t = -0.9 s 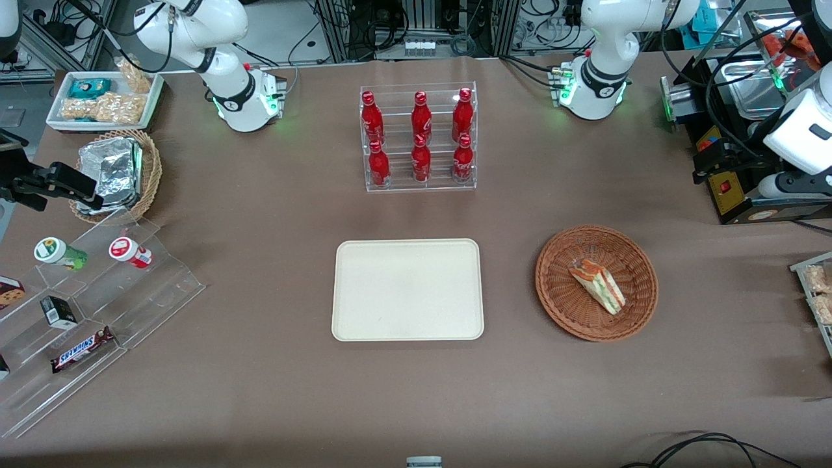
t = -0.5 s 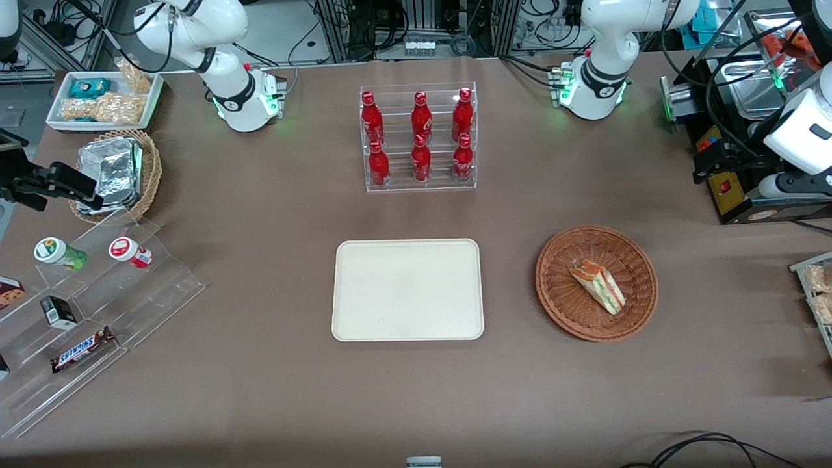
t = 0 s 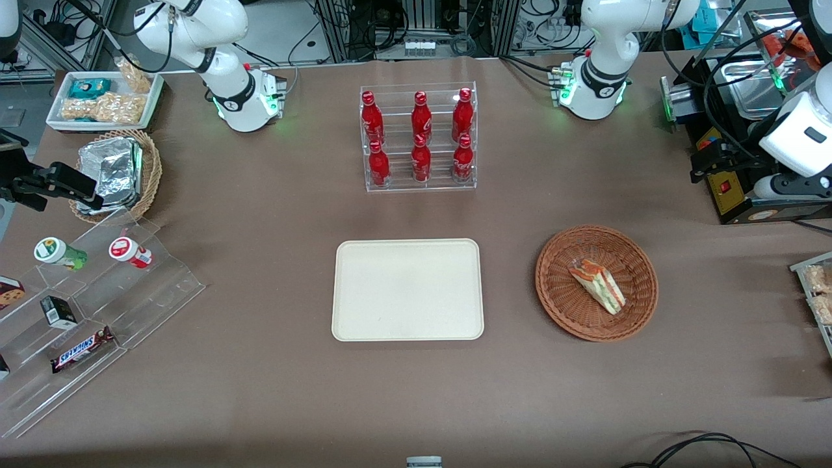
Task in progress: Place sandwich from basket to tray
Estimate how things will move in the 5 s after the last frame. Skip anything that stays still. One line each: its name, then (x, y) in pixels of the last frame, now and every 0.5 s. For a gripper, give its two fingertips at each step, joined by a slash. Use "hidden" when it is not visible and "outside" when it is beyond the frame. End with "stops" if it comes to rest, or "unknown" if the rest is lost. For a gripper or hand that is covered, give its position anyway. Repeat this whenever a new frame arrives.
wrapped triangular sandwich: (598, 286) (598, 286) (598, 286) (598, 286) (598, 286) (598, 286) (603, 283) (542, 286) (469, 298) (420, 304) (409, 298)
gripper: (694, 179)/(748, 179) (677, 201)/(727, 200) (647, 253)/(690, 250) (602, 277)/(637, 259) (590, 291)/(614, 265) (590, 286)/(604, 269) (607, 278)/(611, 273) (538, 271)/(542, 269) (456, 288)/(460, 288) (413, 287)/(417, 287) (404, 281)/(408, 280)

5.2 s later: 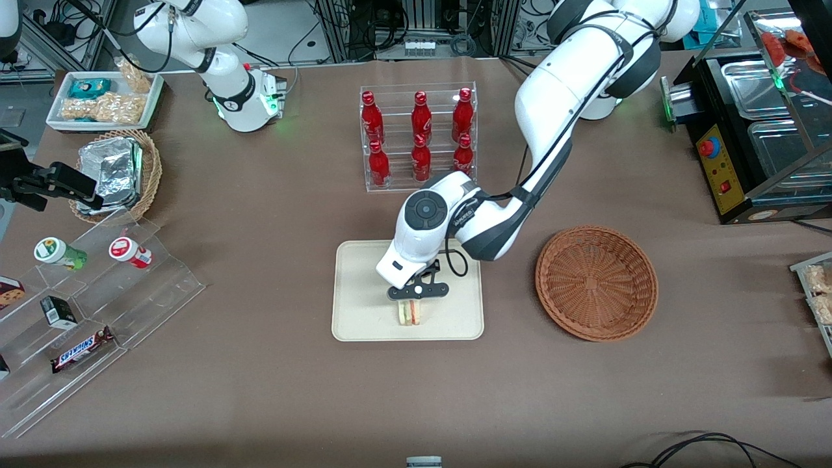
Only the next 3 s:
gripper: (405, 281)/(410, 280) (391, 281)/(414, 279) (430, 254)/(474, 248) (512, 263)/(554, 250) (588, 234)/(634, 227) (634, 212)/(684, 208) (691, 199)/(743, 199)

